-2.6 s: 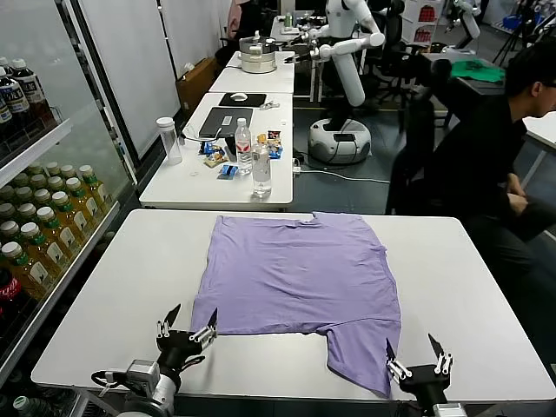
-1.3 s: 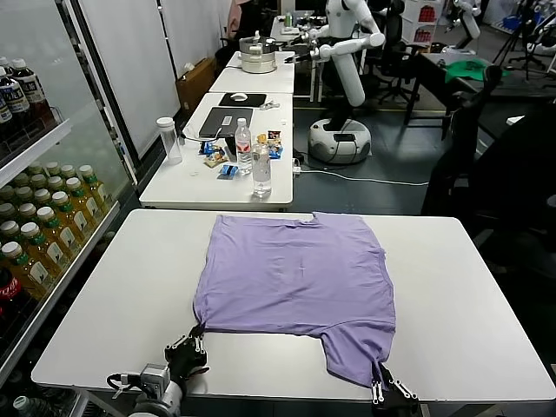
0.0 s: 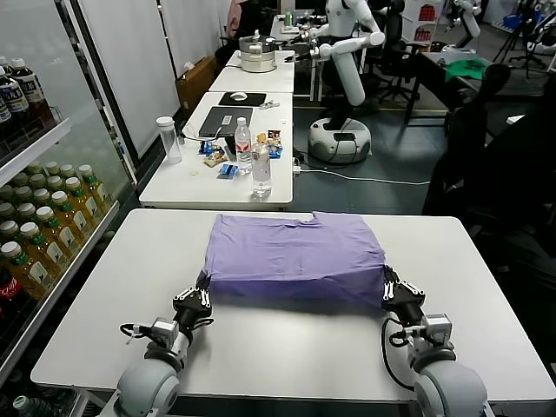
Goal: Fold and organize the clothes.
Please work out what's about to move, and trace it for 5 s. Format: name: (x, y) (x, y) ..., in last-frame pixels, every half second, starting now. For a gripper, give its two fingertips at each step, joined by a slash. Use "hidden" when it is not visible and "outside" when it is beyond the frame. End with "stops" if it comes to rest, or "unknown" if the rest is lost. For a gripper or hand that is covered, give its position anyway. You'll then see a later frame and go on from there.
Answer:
purple T-shirt: (297, 260) (296, 258) (296, 258) (296, 258) (296, 259) (297, 260) (299, 279) (300, 297) stops
robot's left gripper: (208, 275)/(210, 276) (207, 266)/(212, 267) (192, 269)/(216, 273) (191, 278)/(217, 281) (203, 280)/(210, 281) (206, 283)/(208, 283) (197, 300)/(200, 300) (187, 322)/(193, 323) (167, 288)/(195, 290) (180, 254)/(211, 256) (194, 243)/(222, 244)
robot's right gripper: (383, 264)/(380, 264) (378, 266)/(373, 266) (404, 278)/(378, 281) (404, 296)/(376, 298) (389, 299)/(380, 299) (387, 303)/(385, 303) (400, 327)/(398, 327) (414, 339)/(400, 341) (415, 292)/(381, 296) (384, 248)/(354, 250) (371, 234)/(344, 235)

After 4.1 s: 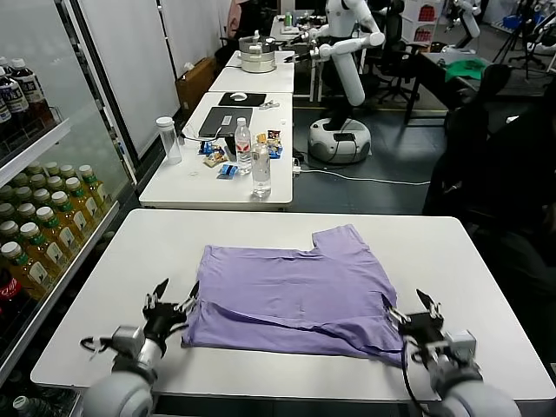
purple T-shirt: (298, 300) (298, 300) (298, 300) (298, 300) (298, 300) (298, 300) (299, 305) (301, 313) (301, 316) (301, 316) (280, 313)
robot's left gripper: (167, 279)/(198, 281) (184, 251)/(214, 252) (194, 244)/(223, 245) (200, 250)/(224, 252) (212, 256)/(218, 256) (210, 252)/(212, 252) (208, 265)/(211, 265) (210, 285)/(212, 285) (198, 283)/(217, 284) (187, 296)/(217, 296) (196, 308)/(207, 307)
robot's right gripper: (410, 282)/(375, 285) (380, 243)/(350, 245) (369, 234)/(342, 235) (358, 240)/(335, 241) (347, 246)/(340, 247) (349, 240)/(347, 240) (367, 248)/(365, 248) (385, 280)/(383, 280) (396, 292)/(379, 293) (412, 301)/(377, 304) (414, 302)/(378, 305)

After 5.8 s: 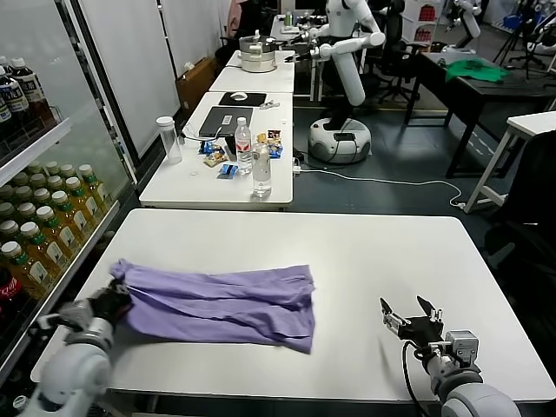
purple T-shirt: (222, 306) (231, 303) (252, 304) (255, 308) (255, 308) (255, 308) (255, 308) (251, 305) (197, 283) (130, 260) (192, 278)
robot's left gripper: (120, 276)/(123, 275) (164, 253)/(166, 252) (236, 260)/(238, 259) (275, 269)/(282, 264) (245, 273)/(267, 261) (195, 290)/(226, 285) (202, 299)/(222, 298) (209, 293)/(211, 293) (159, 265)/(161, 264) (123, 226)/(124, 224) (229, 259)/(231, 259)

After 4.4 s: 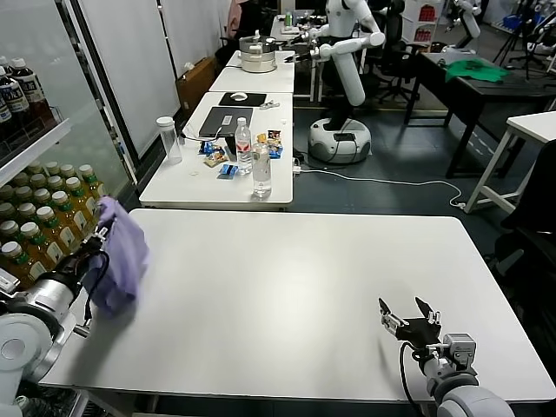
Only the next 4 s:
purple T-shirt: (116, 256) (186, 276) (216, 285) (247, 293) (248, 291) (248, 288) (270, 283) (291, 277) (312, 271)
robot's left gripper: (111, 226)/(113, 224) (210, 255)/(212, 254) (270, 259)/(279, 260) (227, 258)/(255, 257) (166, 266)/(199, 261) (156, 269)/(191, 263) (162, 271)/(197, 266) (171, 274)/(205, 270) (173, 274)/(208, 271)
robot's right gripper: (415, 301)/(379, 302) (420, 300)/(383, 300) (421, 293)/(385, 294) (367, 282)/(334, 285) (305, 291)/(273, 294) (297, 290)/(281, 292) (336, 256)/(332, 257) (382, 243)/(359, 248) (421, 265)/(384, 271)

